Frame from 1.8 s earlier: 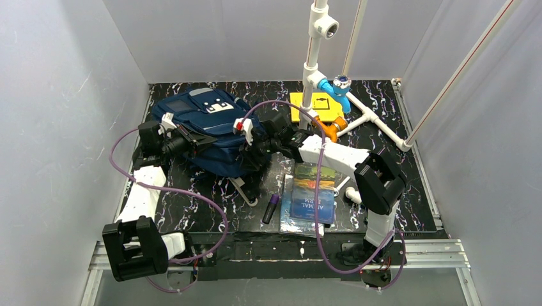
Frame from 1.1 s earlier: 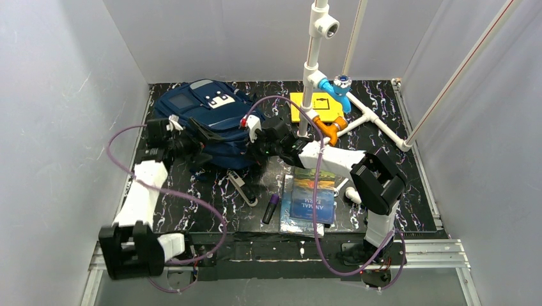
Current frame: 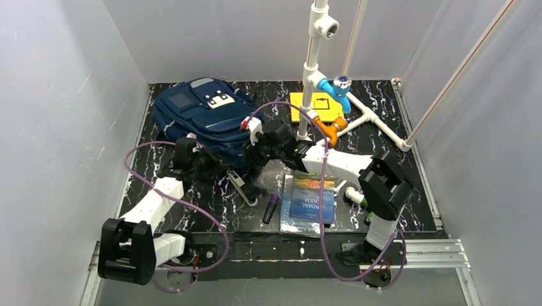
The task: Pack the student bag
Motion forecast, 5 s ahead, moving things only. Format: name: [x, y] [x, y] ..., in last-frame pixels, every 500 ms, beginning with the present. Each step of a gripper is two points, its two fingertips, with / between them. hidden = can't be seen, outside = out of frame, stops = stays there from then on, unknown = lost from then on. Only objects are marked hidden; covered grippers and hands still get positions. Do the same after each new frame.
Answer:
left gripper: [228, 165]/[225, 169] [226, 167]/[223, 170] [227, 167]/[224, 170] [228, 167]/[225, 171] [230, 167]/[227, 171] [230, 167]/[228, 171] [227, 168]/[225, 171] [224, 168]/[221, 172] [226, 148]/[218, 155] [229, 115]/[221, 126] [221, 119]/[214, 128]
right gripper: [246, 159]/[250, 163] [240, 152]/[245, 156] [239, 158]/[243, 162] [237, 160]/[242, 165] [237, 159]/[244, 164] [233, 154]/[242, 158] [241, 156]/[247, 159] [248, 157]/[252, 160] [236, 136]/[240, 140] [226, 107]/[229, 113] [226, 110]/[229, 115]

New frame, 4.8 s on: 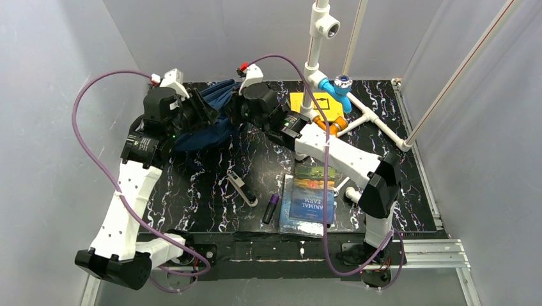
navy blue backpack: [202, 117] [204, 118] [204, 119] [203, 120] [202, 123] [203, 117] [215, 127] [214, 131] stops
left gripper: [220, 113]/[213, 123] [222, 130]/[217, 137] [217, 125]/[212, 136] [217, 125]/[212, 132] [218, 129]/[213, 134] [219, 133]/[216, 137] [219, 127]/[210, 139] [227, 142]/[214, 157] [222, 150]/[212, 166] [221, 153]/[218, 157] [222, 150]/[218, 154]
right gripper: [226, 108]/[229, 113] [227, 114]/[229, 119] [226, 116]/[229, 121] [227, 118]/[229, 123] [225, 123]/[228, 128] [220, 124]/[223, 128] [228, 124]/[231, 128] [231, 135]/[234, 139] [236, 142]/[238, 145] [242, 147]/[245, 152] [248, 154]/[253, 160]

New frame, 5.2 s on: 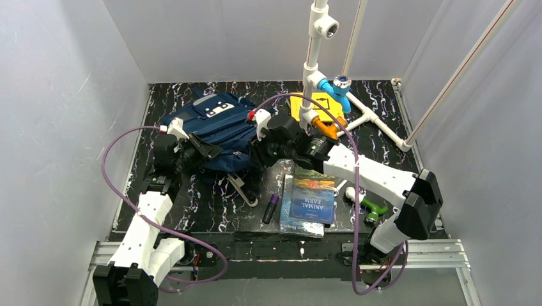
navy blue backpack: [213, 132] [213, 132] [213, 133] [213, 134] [213, 134] [212, 135] [211, 136] [209, 138] [208, 141] stops
left gripper: [222, 149]/[218, 153] [222, 150]/[219, 154] [223, 151]/[219, 155] [223, 151]/[220, 155] [223, 150]/[220, 154] [221, 152]/[217, 157] [217, 155]/[213, 161] [212, 159]/[208, 165] [205, 164]/[201, 169] stops
right gripper: [251, 157]/[256, 164] [242, 157]/[248, 163] [241, 162]/[247, 167] [240, 160]/[245, 165] [238, 158]/[242, 162] [238, 157]/[242, 160] [239, 157]/[243, 160] [247, 152]/[252, 159] [263, 142]/[270, 157] [245, 156]/[254, 168] [238, 165]/[246, 173]

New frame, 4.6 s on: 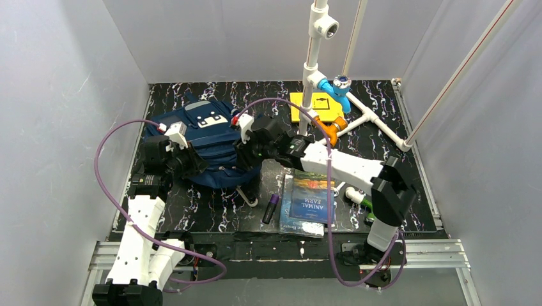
right gripper: [236, 162]/[243, 170] [238, 166]/[247, 174] [237, 168]/[247, 177] [232, 171]/[241, 175] [233, 173]/[240, 175] [230, 172]/[237, 174] [228, 170]/[234, 173] [226, 169]/[231, 172] [224, 168]/[229, 171] [226, 168]/[231, 173] [228, 170]/[236, 178]

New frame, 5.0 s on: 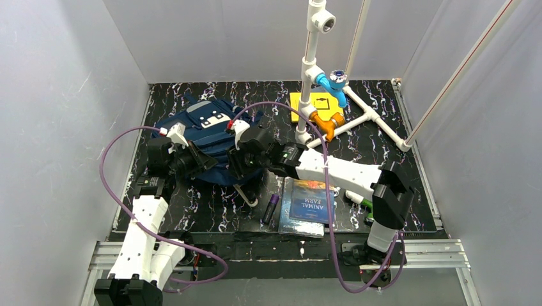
left gripper: [218, 161]/[213, 165] [218, 161]/[214, 166] [217, 155]/[209, 164] [220, 135]/[209, 144] [234, 138]/[228, 143] [237, 140]/[232, 143] [235, 129]/[229, 133] [232, 115]/[226, 120] [229, 100]/[224, 106] [231, 108]/[225, 114] [228, 122]/[221, 135]
right gripper: [229, 170]/[236, 178] [229, 174]/[236, 182] [232, 176]/[239, 182] [236, 175]/[241, 179] [238, 173]/[243, 178] [241, 171]/[246, 176] [238, 173]/[243, 177] [232, 177]/[236, 181] [226, 180]/[230, 184] [221, 187]/[226, 191] [238, 172]/[245, 179]

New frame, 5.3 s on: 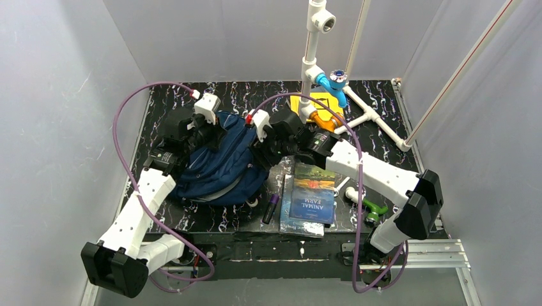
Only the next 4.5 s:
left gripper: [226, 133]/[217, 151] [225, 134]/[215, 153] [224, 135]/[214, 154] [223, 137]/[213, 156] [223, 140]/[213, 158] [225, 144]/[215, 161] stops
right gripper: [252, 159]/[261, 167] [249, 165]/[256, 172] [246, 172]/[251, 177] [242, 178]/[246, 181] [235, 182]/[239, 186] [246, 187]/[250, 191] [251, 185]/[255, 189] [252, 179]/[256, 184] [252, 183]/[257, 188] [253, 186]/[257, 190]

